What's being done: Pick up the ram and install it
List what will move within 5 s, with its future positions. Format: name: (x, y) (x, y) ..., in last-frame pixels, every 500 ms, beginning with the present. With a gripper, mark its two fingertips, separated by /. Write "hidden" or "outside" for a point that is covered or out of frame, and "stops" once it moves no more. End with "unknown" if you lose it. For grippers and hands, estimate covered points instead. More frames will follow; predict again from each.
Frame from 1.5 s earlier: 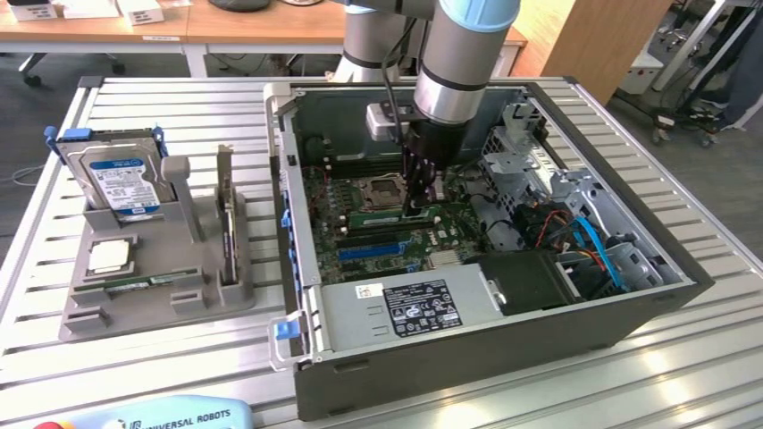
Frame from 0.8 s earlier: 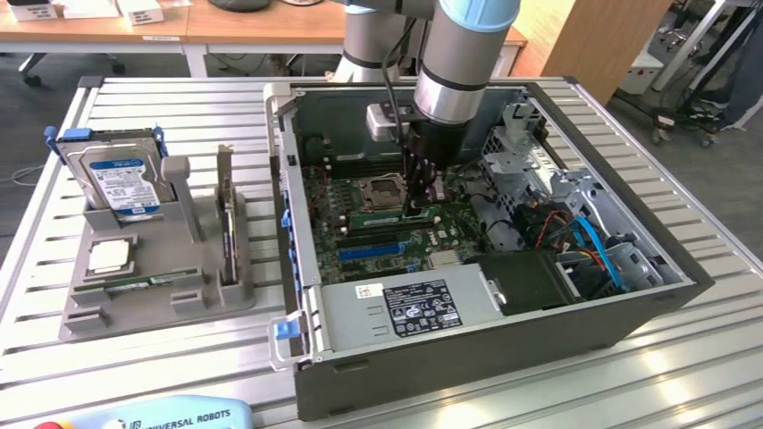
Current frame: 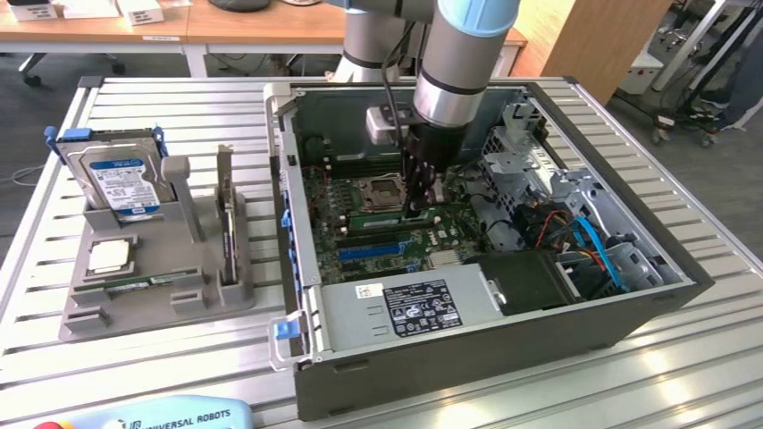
gripper: (410, 214)/(410, 215) (410, 214)/(410, 215) (409, 213)/(411, 217) (408, 211)/(411, 218) (409, 209)/(412, 216) (410, 205)/(413, 212) (412, 200)/(415, 208) (413, 195)/(416, 203) stops

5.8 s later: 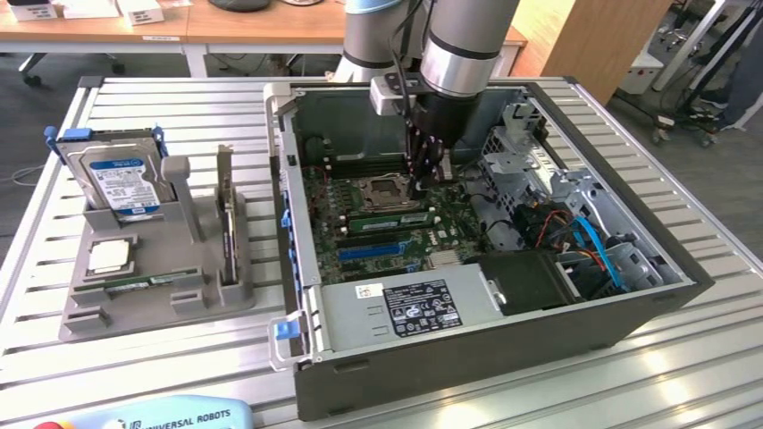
gripper: (415, 196)/(415, 196) (415, 196)/(415, 196) (419, 196)/(419, 196) (426, 195)/(426, 195) (433, 194)/(433, 194) stops

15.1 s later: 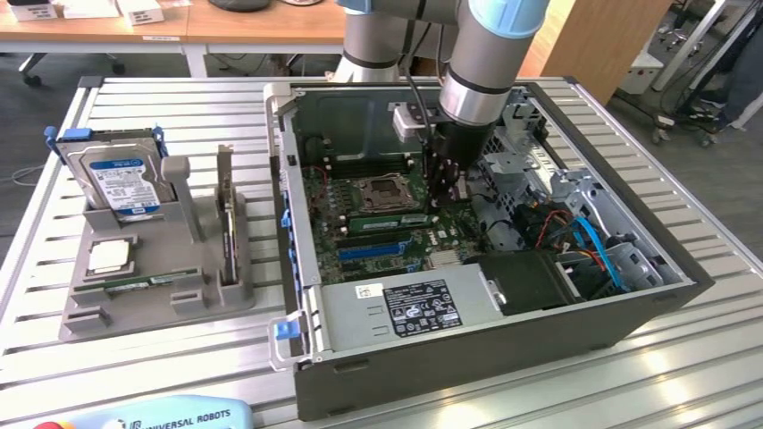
gripper: (430, 211)/(430, 211) (430, 211)/(430, 211) (430, 211)/(431, 211) (432, 207)/(432, 207) (432, 207)/(432, 207) (432, 206)/(432, 206) (432, 206)/(432, 206) (424, 207)/(424, 207) (413, 208)/(413, 208) (401, 209)/(401, 209) (392, 210)/(392, 210)

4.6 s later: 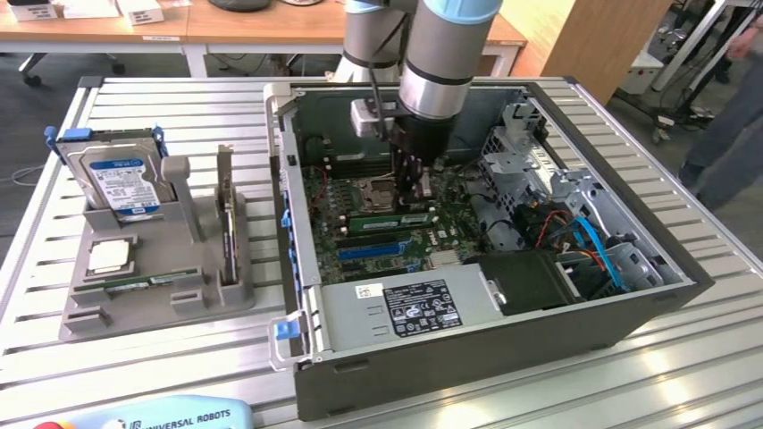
gripper: (399, 209)/(399, 210) (391, 210)/(391, 210) (383, 211)/(384, 211) (378, 212)/(378, 212) stops

